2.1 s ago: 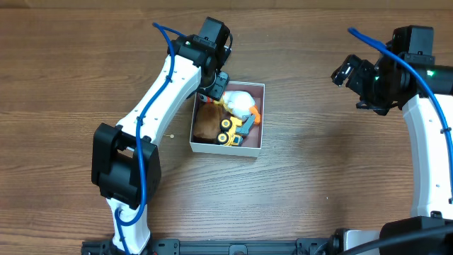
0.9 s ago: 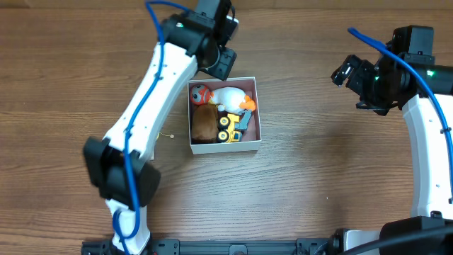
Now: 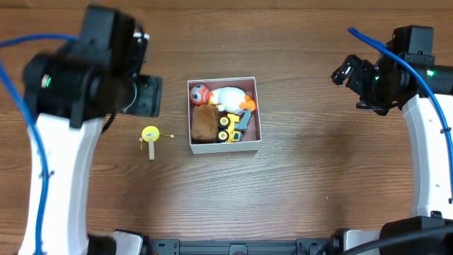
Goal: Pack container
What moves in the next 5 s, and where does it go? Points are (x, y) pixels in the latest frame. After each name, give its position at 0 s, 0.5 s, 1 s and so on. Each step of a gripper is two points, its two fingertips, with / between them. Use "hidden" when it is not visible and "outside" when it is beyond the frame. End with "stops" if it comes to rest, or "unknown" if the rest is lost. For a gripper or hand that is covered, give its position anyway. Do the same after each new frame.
yellow rattle drum: (151, 140) (151, 140) (151, 140) (151, 140) (154, 117) (177, 72) (253, 98) (253, 112) (253, 120) stops
robot's left gripper: (126, 93)/(159, 97) (141, 140)/(167, 138) (145, 162)/(168, 158) (150, 156)/(164, 154) (153, 137)/(154, 137) (172, 93)/(174, 93) (241, 110)/(242, 111) (231, 112)/(241, 121) (176, 71)/(211, 80) (93, 88)/(130, 73) (94, 88)/(131, 73)
robot's right gripper: (333, 76)/(363, 96) (333, 76)/(363, 96) (333, 76)/(363, 96) (333, 76)/(363, 96) (333, 76)/(363, 96) (333, 76)/(363, 96) (333, 76)/(363, 96) (333, 76)/(362, 96) (333, 76)/(362, 96) (333, 76)/(362, 96) (343, 70)/(375, 89)

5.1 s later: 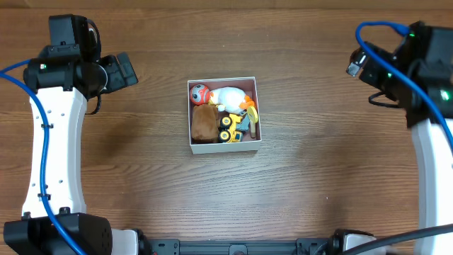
robot's left gripper: (94, 88)/(131, 73) (95, 88)/(131, 73) (95, 88)/(131, 73) (95, 88)/(131, 73) (95, 88)/(131, 73) (95, 88)/(131, 73) (81, 89)/(129, 88) (95, 139)/(138, 137) (110, 141)/(149, 142) stops
robot's right gripper: (352, 57)/(387, 75) (350, 122)/(393, 125) (334, 147)/(373, 149) (331, 145)/(369, 146) (328, 150)/(365, 151) stops

